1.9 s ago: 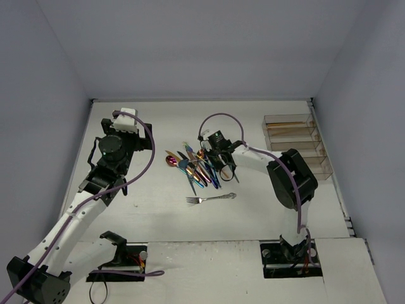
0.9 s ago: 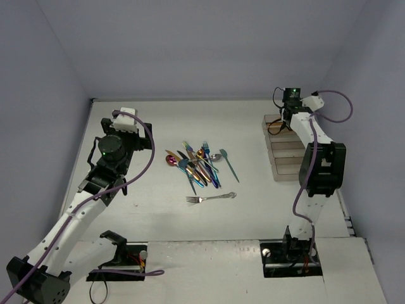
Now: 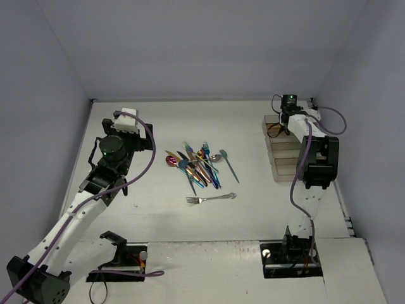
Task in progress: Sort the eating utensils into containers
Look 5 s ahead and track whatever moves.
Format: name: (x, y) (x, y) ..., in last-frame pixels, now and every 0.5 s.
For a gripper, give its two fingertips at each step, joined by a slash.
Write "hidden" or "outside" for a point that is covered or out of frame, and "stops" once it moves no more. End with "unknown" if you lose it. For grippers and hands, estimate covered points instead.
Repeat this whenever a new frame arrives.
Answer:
dark blue chopstick: (206, 172) (206, 172) (206, 172) (206, 172) (206, 172) (206, 171) (248, 135) (275, 119) (283, 124) (286, 127) (286, 127)
robot's right gripper: (285, 120)/(286, 125) (272, 113)/(276, 117) (211, 160)/(218, 156) (206, 174)/(210, 170) (207, 172)/(210, 169) (207, 170)/(208, 169) (245, 116)/(247, 116) (282, 113)/(283, 114) (288, 119)/(288, 121) (288, 118)/(289, 125) (239, 123)/(249, 125)

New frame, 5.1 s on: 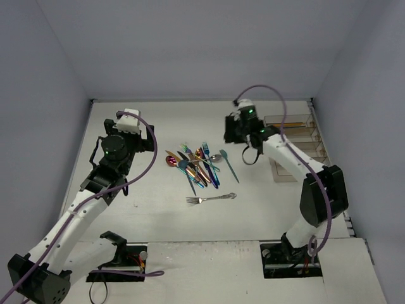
silver fork: (211, 198) (211, 198) (209, 202) (205, 206) (213, 174) (280, 139) (292, 133) (292, 135) (292, 140) stops
robot's right gripper: (225, 138)/(235, 137) (207, 195)/(213, 186) (202, 201)/(207, 192) (197, 203)/(197, 202) (202, 163)/(204, 162) (289, 130)/(290, 131) (304, 131)/(304, 133) (302, 131)/(302, 132) (296, 130)/(297, 132) (234, 129)/(243, 128) (223, 157)/(232, 154)

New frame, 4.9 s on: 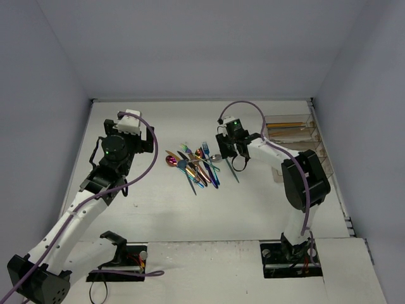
teal plastic fork: (229, 165) (229, 165) (233, 162) (265, 140) (286, 132) (289, 134) (290, 138) hidden hidden (290, 138) (290, 138)
robot's right gripper: (223, 154)/(232, 151) (224, 162)/(231, 159) (224, 157)/(225, 157) (260, 128)/(261, 128) (300, 126)/(301, 127) (299, 130)/(299, 132) (300, 131)/(302, 136) (271, 122)/(278, 126) (216, 148)/(222, 147) (208, 161)/(212, 159) (210, 162)/(213, 161)

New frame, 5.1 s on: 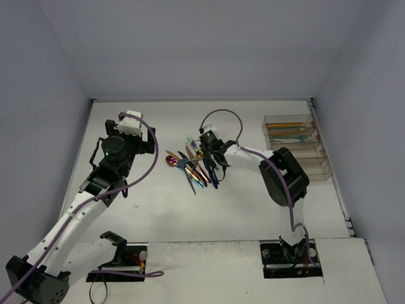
iridescent fork: (202, 153) (209, 157) (212, 158) stops
robot's right gripper: (210, 162)/(212, 161) (212, 165)/(214, 165) (221, 156)/(223, 156) (215, 164)/(218, 162) (206, 154)/(209, 153) (206, 153)/(208, 151) (208, 151)/(210, 150) (209, 148)/(212, 146) (211, 149)/(214, 148) (210, 150)/(213, 148) (210, 152)/(212, 151)

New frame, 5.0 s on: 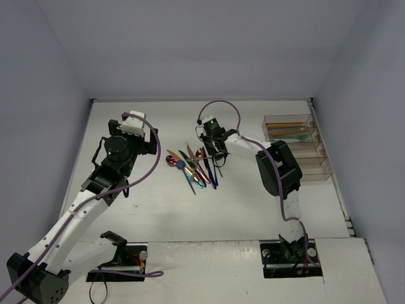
iridescent fork: (213, 158) (218, 153) (277, 125) (289, 130) (289, 134) (290, 139) stops
shiny blue fork: (214, 163) (214, 163) (214, 163) (214, 163) (214, 163) (214, 163) (214, 163) (214, 163) (214, 163) (214, 163) (220, 154)
robot's right gripper: (210, 152)/(212, 151) (211, 145)/(212, 144) (283, 113)/(284, 113) (302, 126)/(302, 128) (302, 132)/(302, 133) (299, 130)/(302, 137) (258, 117)/(273, 124) (211, 153)/(227, 151) (212, 167)/(218, 165) (211, 163)/(214, 163) (215, 159)/(217, 159)

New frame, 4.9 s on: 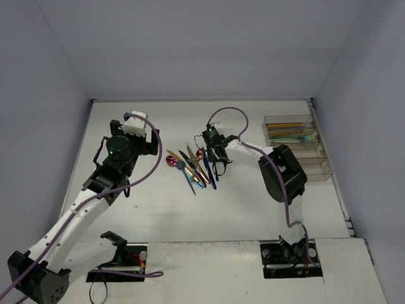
shiny blue fork: (215, 160) (242, 132) (259, 133) (275, 135) (289, 137) stops
silver spoon: (207, 157) (207, 157) (207, 157) (207, 157) (207, 157) (207, 157) (207, 157) (207, 157) (208, 158) (208, 160) (227, 157)
robot's right gripper: (214, 159)/(215, 159) (238, 128)/(239, 128) (291, 131)/(292, 132) (294, 132)/(294, 133) (293, 132)/(294, 135) (276, 122)/(281, 128) (220, 144)/(229, 143) (222, 155)/(230, 155) (220, 151)/(227, 152) (217, 150)/(220, 150) (229, 148)/(230, 148)

